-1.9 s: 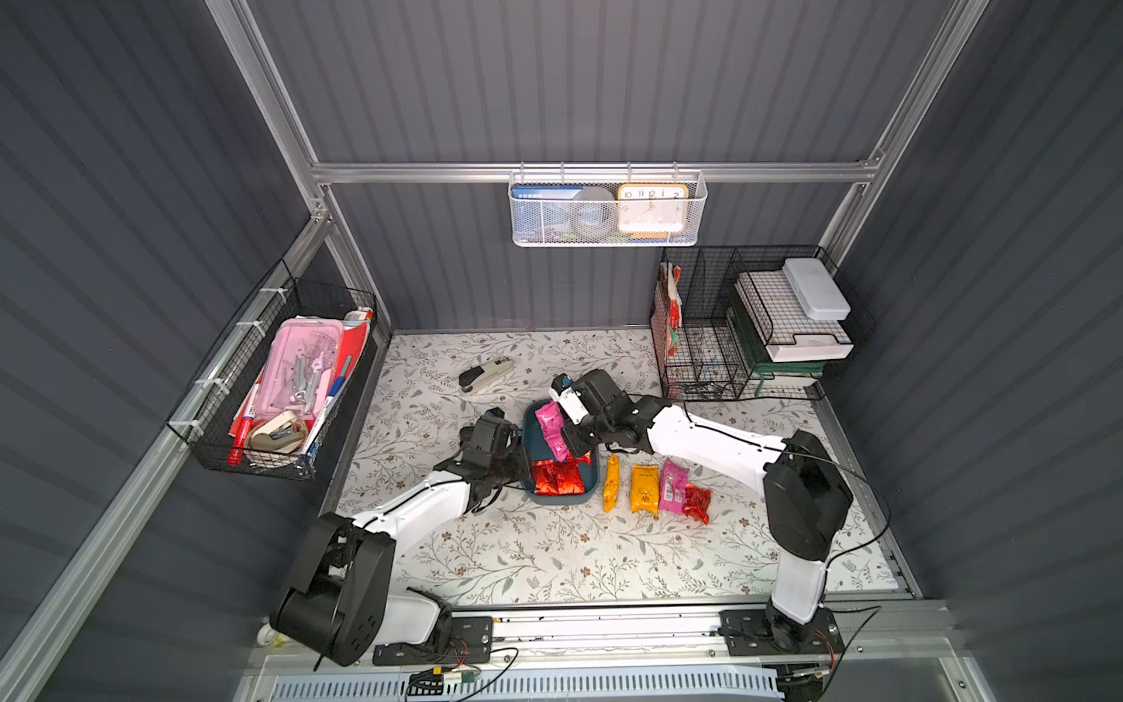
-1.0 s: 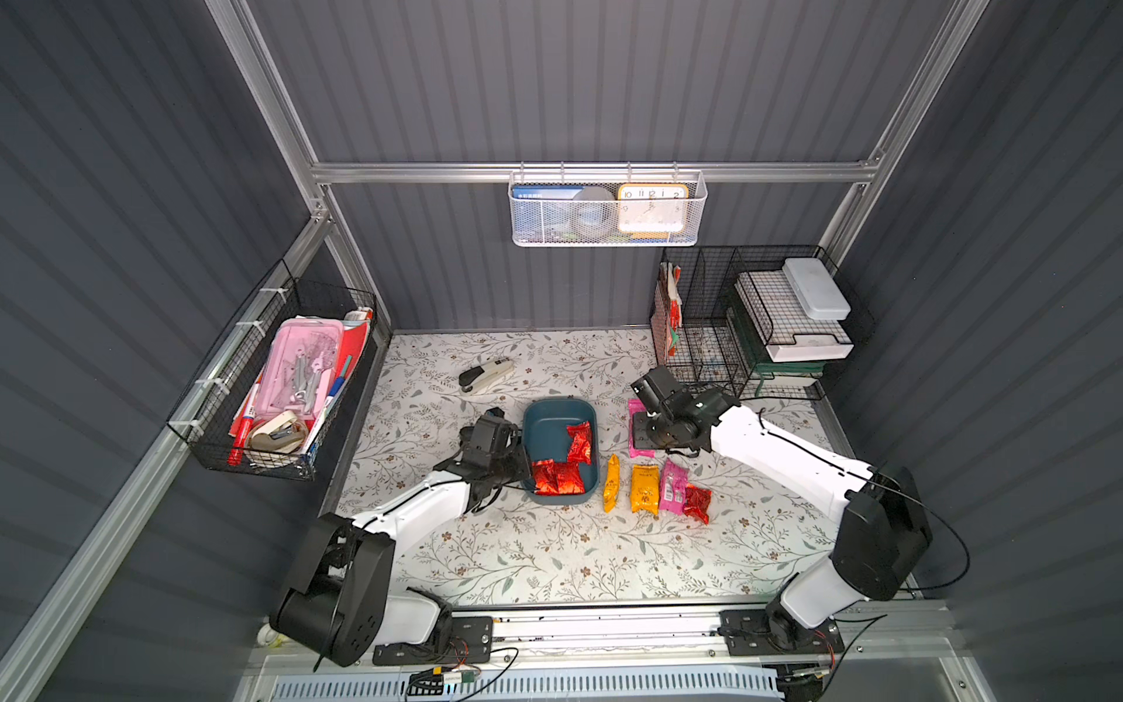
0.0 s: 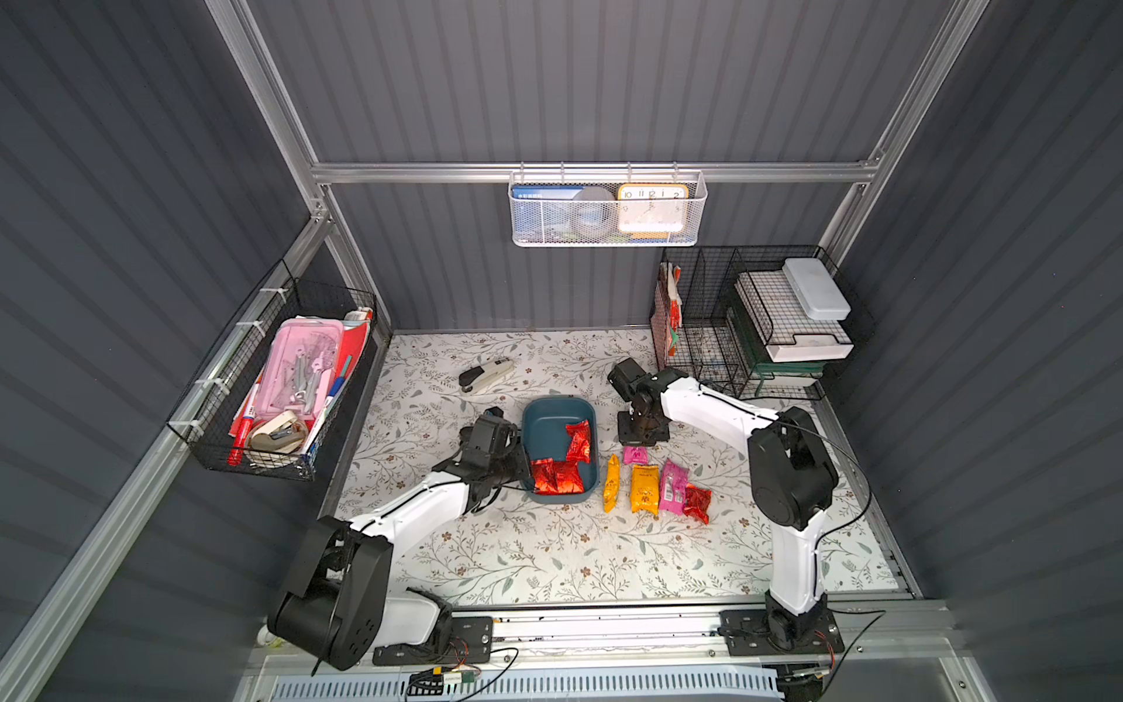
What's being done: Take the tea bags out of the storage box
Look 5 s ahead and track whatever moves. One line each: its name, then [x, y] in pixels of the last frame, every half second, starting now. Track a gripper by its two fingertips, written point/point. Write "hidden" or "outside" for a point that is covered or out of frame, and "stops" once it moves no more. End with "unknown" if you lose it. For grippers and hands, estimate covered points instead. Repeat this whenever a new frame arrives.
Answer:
red tea bag: [577, 442] [577, 442] [577, 442] [577, 442] [577, 442] [576, 440] [575, 437] [598, 432] [654, 433] [663, 444] [658, 448]
right gripper: [623, 441]/[651, 441] [625, 430]/[653, 432] [576, 432]/[598, 435] [565, 444]/[590, 446] [564, 443]/[586, 444] [569, 444]/[581, 444] [569, 439]/[580, 439] [593, 432]/[604, 433] [649, 433]/[660, 435] [658, 444]/[669, 446] [653, 448]/[665, 451]

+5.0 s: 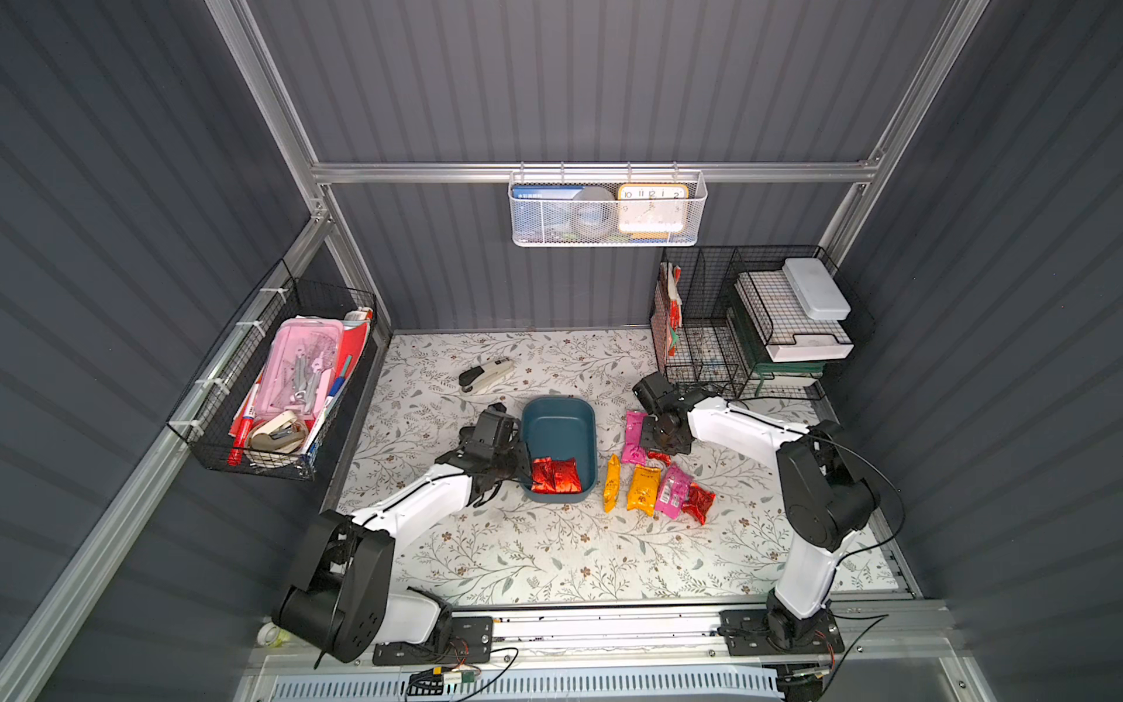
red tea bag: [565, 476] [565, 476] [565, 477] [565, 479] [566, 480] [567, 481] [566, 480] [564, 476] [570, 468] [597, 463] [673, 462]
right gripper: [653, 448]/[665, 451] [641, 440]/[665, 445] [596, 457]/[621, 459] [553, 476]/[577, 475] [554, 480]/[577, 480] [557, 483]/[576, 483] [559, 482]/[572, 482] [558, 478]/[571, 478] [565, 468]/[577, 468] [591, 465]/[602, 465] [667, 460]/[678, 462]

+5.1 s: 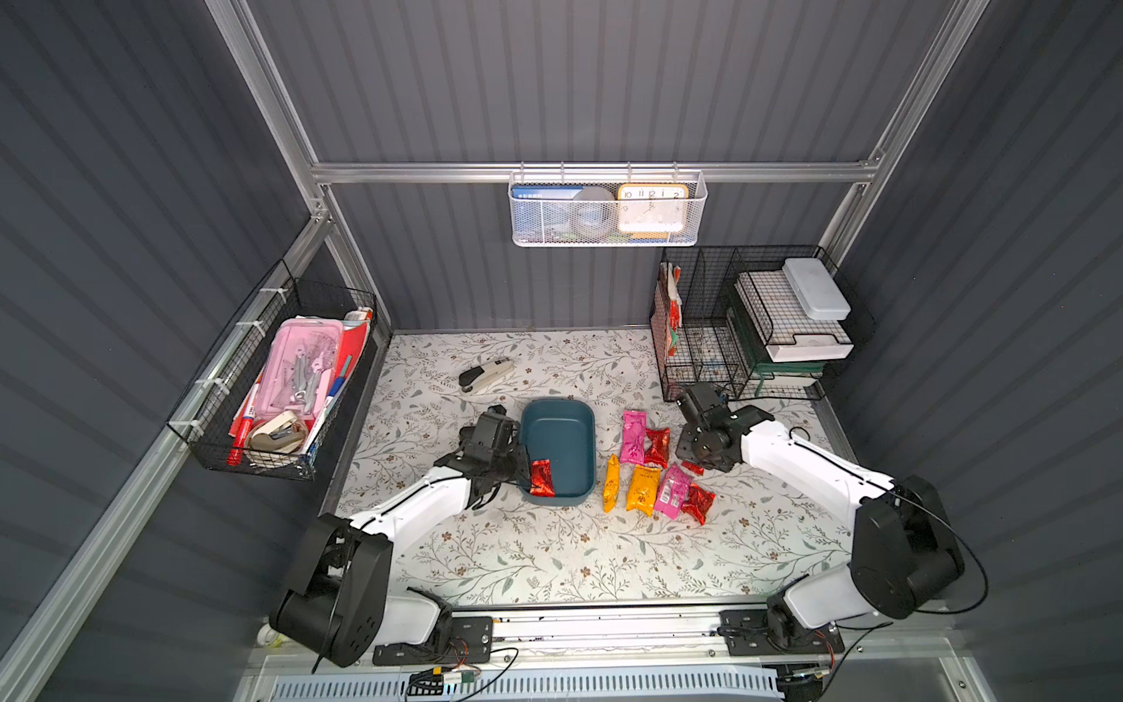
right gripper: [688, 458]/[698, 462] [691, 459]/[704, 464] [684, 450]/[705, 459] [633, 449]/[654, 460] [555, 456]/[568, 469] [542, 467]/[555, 481] [538, 471]/[549, 483] [542, 465]/[554, 477] [546, 460]/[560, 471] stops

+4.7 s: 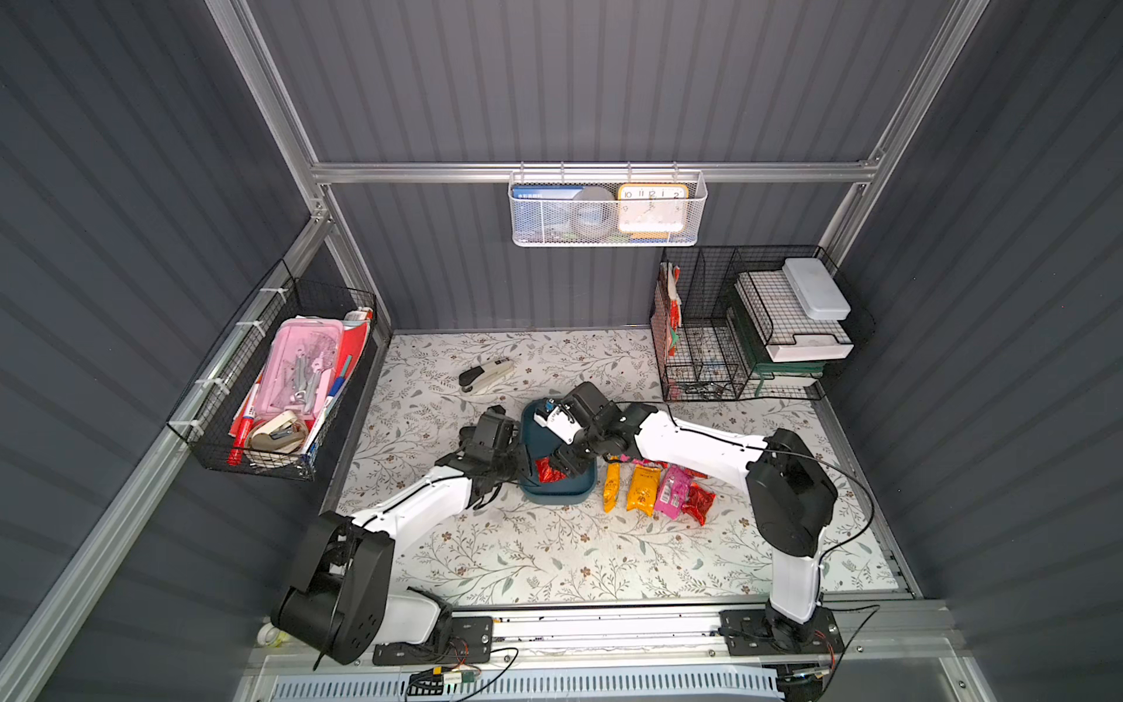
red tea bag: [551, 470] [550, 470] [548, 469] [552, 466] [555, 462] [561, 450] [588, 430] [674, 444] [714, 462] stops
left gripper: [526, 465]/[519, 470] [526, 465]/[519, 470] [526, 465]/[519, 470] [526, 465]/[519, 470] [526, 465]/[519, 470] [528, 465]/[519, 470] [532, 460]/[517, 468] [527, 441]/[507, 449] [526, 434]/[504, 439] [523, 427]/[499, 431] [503, 415]/[474, 418]
right gripper: [555, 456]/[568, 472] [550, 459]/[562, 475] [549, 461]/[559, 476] [553, 459]/[560, 470] [557, 455]/[563, 464] [565, 444]/[571, 453] [592, 430]/[597, 439] [671, 442]/[680, 448] [708, 458]/[720, 463] [724, 461]/[740, 467] [736, 451]/[762, 457]

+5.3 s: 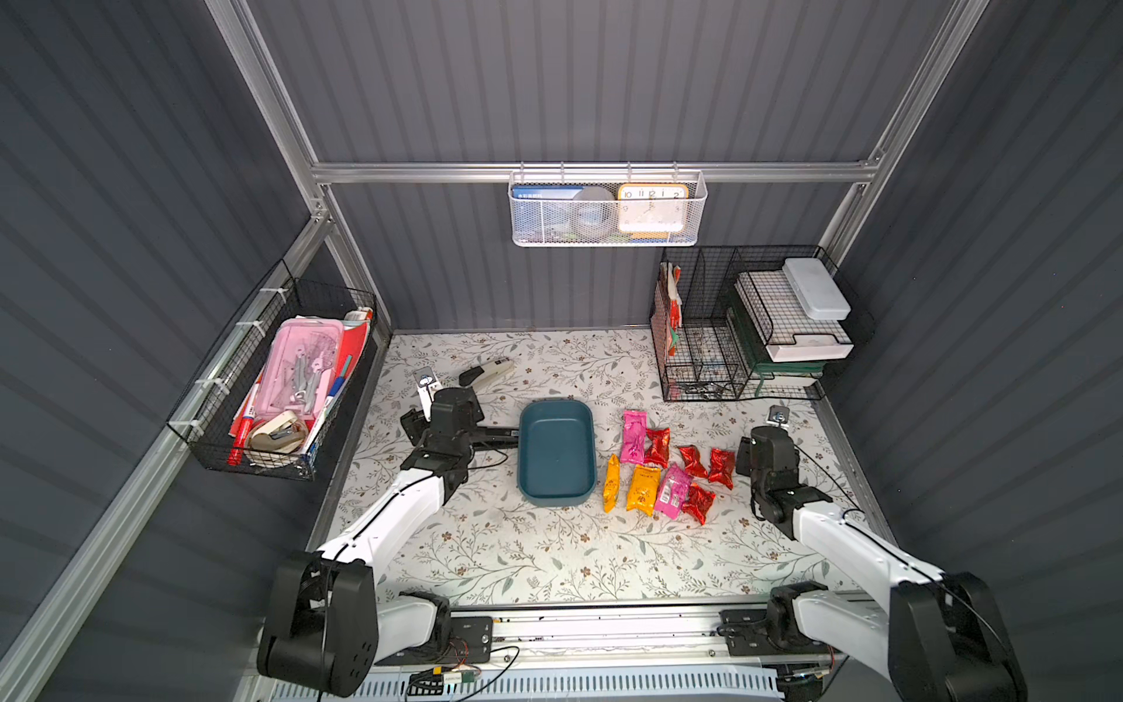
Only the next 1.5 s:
right gripper: [741, 451]/[770, 453] [741, 433]/[777, 440] [738, 419]/[778, 429] [732, 415]/[774, 426]

